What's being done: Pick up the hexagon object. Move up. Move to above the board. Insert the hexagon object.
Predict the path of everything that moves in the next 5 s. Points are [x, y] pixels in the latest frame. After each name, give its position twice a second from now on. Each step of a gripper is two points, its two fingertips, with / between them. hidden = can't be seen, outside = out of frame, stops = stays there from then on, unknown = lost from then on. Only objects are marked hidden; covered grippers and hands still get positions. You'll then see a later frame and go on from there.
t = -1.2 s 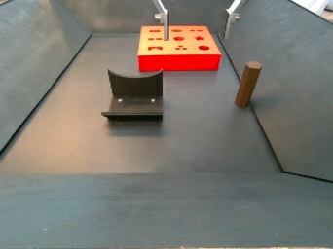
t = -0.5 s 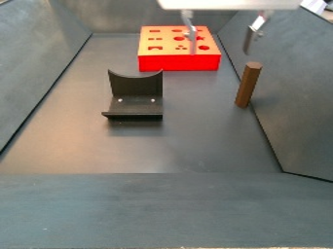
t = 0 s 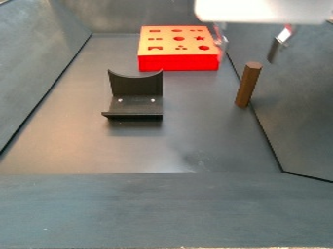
brown hexagonal peg: [248, 85] [248, 85] [249, 85] [250, 85] [250, 85] [250, 79] [252, 65] [257, 41] [262, 13] hidden hidden
gripper: [220, 58]/[264, 59] [243, 75]/[282, 76] [236, 72]/[274, 73] [246, 78]/[262, 78] [246, 77]/[263, 77] [243, 74]/[260, 74] [249, 56]/[266, 57] [251, 32]/[270, 34] [255, 1]/[276, 4] outside outside

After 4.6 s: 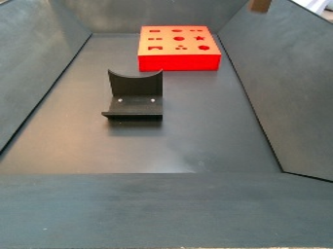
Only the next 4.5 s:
brown hexagonal peg: hidden hidden hidden hidden hidden [213, 1] [213, 8] [210, 23] [208, 29] [205, 36]
gripper: outside outside outside outside outside outside outside [203, 19]/[216, 19] [203, 22]/[216, 22] [197, 29]/[209, 29]

